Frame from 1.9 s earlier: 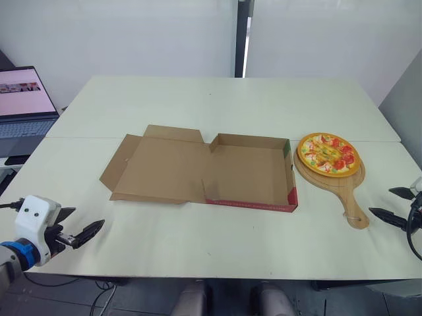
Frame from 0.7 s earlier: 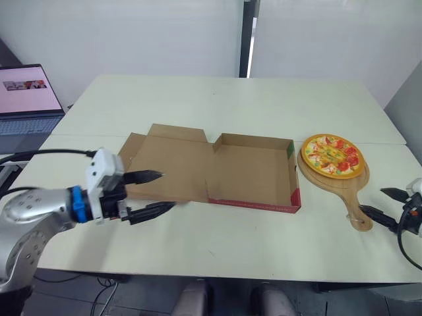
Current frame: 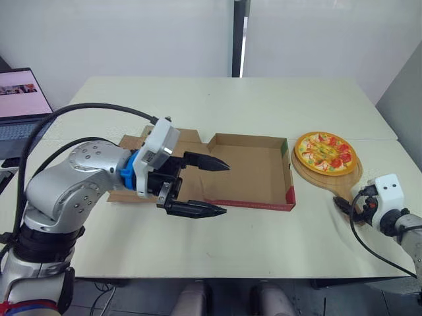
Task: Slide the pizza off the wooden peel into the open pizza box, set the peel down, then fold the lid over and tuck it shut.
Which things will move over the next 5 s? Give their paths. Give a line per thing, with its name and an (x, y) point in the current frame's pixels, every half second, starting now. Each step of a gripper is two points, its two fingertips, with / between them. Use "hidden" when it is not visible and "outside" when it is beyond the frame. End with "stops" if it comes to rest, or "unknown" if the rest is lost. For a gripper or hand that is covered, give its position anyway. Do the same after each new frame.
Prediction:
toy pizza: (326, 153) (320, 149) (335, 143) (331, 107) (305, 119) (279, 130) (253, 149) (240, 170) (243, 174) stops
wooden pizza peel: (330, 173) (326, 169) (339, 163) (338, 131) (318, 134) (299, 137) (289, 135) (309, 121) (346, 125) (365, 154) (361, 166)
left gripper: (230, 169)/(227, 211) (234, 165)/(231, 208) (229, 158)/(229, 198) (211, 151)/(214, 189) (199, 157)/(203, 193) (186, 163)/(191, 197) (179, 166)/(184, 200) (178, 166)/(184, 199) (193, 155)/(198, 191) (220, 141)/(224, 180) (231, 139)/(235, 178)
right gripper: (349, 196)/(333, 198) (334, 189)/(331, 190) (345, 186)/(342, 188) (351, 153)/(347, 155) (340, 150)/(336, 156) (329, 147)/(324, 157) (326, 140)/(320, 154) (346, 129)/(339, 142) (372, 145)/(364, 153) (377, 183)/(370, 185) (382, 192)/(367, 196)

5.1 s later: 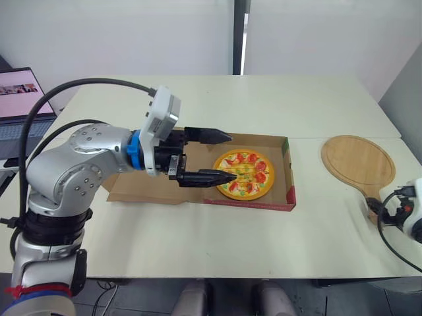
cardboard pizza box: (199, 169) (200, 168) (204, 168) (200, 168) (200, 168) (199, 167) (202, 165) (203, 166) (201, 158) (200, 151) (203, 147)
left gripper: (233, 138)/(237, 177) (165, 176)/(181, 191) (109, 220)/(131, 210) (139, 186)/(140, 192) (129, 184)/(131, 190) (133, 187)/(133, 191) (136, 188)/(136, 192) (140, 184)/(141, 188) (143, 174)/(145, 178) (147, 165)/(148, 169) (154, 159)/(155, 163)
right gripper: (382, 194)/(366, 198) (325, 158)/(315, 179) (274, 131)/(268, 165) (268, 130)/(262, 163) (268, 132)/(264, 165) (268, 132)/(264, 166) (266, 131)/(261, 165) (266, 130)/(260, 163) (268, 126)/(261, 159) (270, 122)/(262, 154) (279, 123)/(271, 144)

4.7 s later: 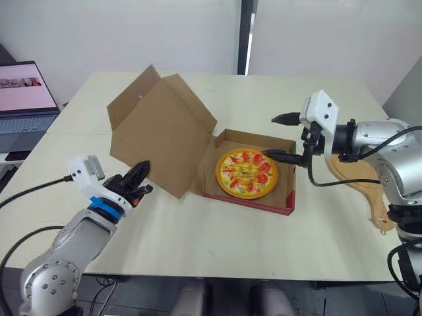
toy pizza: (247, 173) (246, 172) (245, 172) (244, 172) (249, 174) (255, 174) (252, 173) (250, 173) (248, 178) (248, 181) (249, 182)
cardboard pizza box: (199, 148) (205, 146) (210, 142) (218, 136) (237, 134) (253, 136) (256, 136) (259, 137) (260, 141) (261, 144) (262, 145)
left gripper: (148, 161)/(150, 165) (158, 159)/(159, 162) (165, 150)/(166, 153) (171, 134)/(172, 137) (189, 117)/(189, 120) (204, 111)/(204, 114) (208, 109)/(208, 111) (212, 106)/(212, 108) (214, 107)/(214, 109) stops
right gripper: (271, 120)/(262, 152) (285, 125)/(276, 139) (293, 134)/(288, 140) (295, 144)/(291, 148) (309, 165)/(307, 169) (310, 182)/(308, 185) (308, 188)/(307, 191) (307, 194)/(306, 197) (303, 199)/(302, 202) (308, 179)/(301, 184) (324, 128)/(302, 139)

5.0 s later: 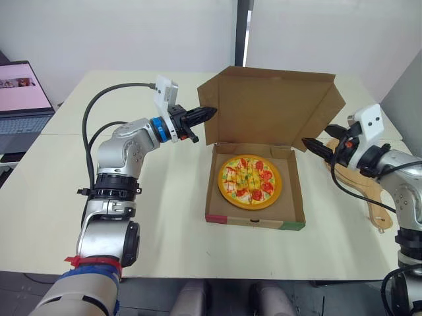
cardboard pizza box: (262, 145) (262, 145) (260, 147) (259, 148) (258, 148) (259, 146) (261, 140) (264, 144) (263, 158) (257, 172) (249, 186)
left gripper: (217, 109)/(217, 111) (217, 109)/(217, 111) (216, 107)/(216, 109) (210, 103)/(210, 105) (204, 99)/(204, 101) (204, 92)/(205, 94) (215, 80)/(216, 83) (220, 88)/(221, 90) (217, 106)/(218, 108) (209, 128)/(210, 131) (200, 155)/(201, 158)
right gripper: (324, 128)/(302, 139) (311, 124)/(309, 126) (307, 124)/(306, 126) (306, 125)/(305, 127) (305, 125)/(303, 127) (306, 123)/(304, 125) (310, 115)/(308, 117) (314, 120)/(312, 122) (311, 139)/(309, 141) (305, 160)/(303, 162) (300, 178)/(297, 180)

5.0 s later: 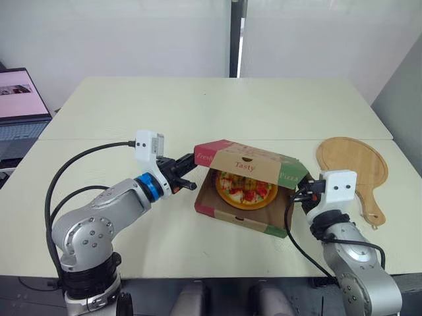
left gripper: (200, 155)/(201, 158) (197, 153)/(198, 156) (200, 146)/(201, 149) (202, 151)/(204, 155) (198, 167)/(200, 171) (198, 171)/(199, 175) (197, 176)/(200, 181) (191, 181)/(196, 191) (194, 176)/(196, 182) (196, 173)/(196, 176) (197, 174)/(197, 177)
right gripper: (300, 178)/(297, 180) (295, 185)/(272, 192) (319, 175)/(307, 184) (301, 178)/(299, 180) (299, 196)/(297, 199) (309, 198)/(307, 200) (284, 174)/(283, 177) (270, 181)/(268, 183) (269, 182)/(268, 184) (268, 183)/(267, 186) (266, 186)/(265, 189)

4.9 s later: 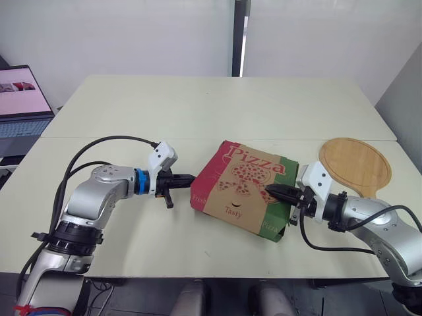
left gripper: (196, 177)/(196, 180) (200, 164)/(201, 167) (208, 170)/(209, 172) (211, 171)/(212, 173) (213, 170)/(213, 173) stops
right gripper: (266, 186)/(264, 189) (266, 185)/(265, 188) (271, 179)/(270, 181) (297, 203)/(296, 205) (292, 212)/(291, 214) (288, 214)/(287, 217) (294, 201)/(288, 223) (277, 194)/(267, 228) (276, 185)/(263, 218) (277, 184)/(264, 217) (261, 187)/(255, 201)

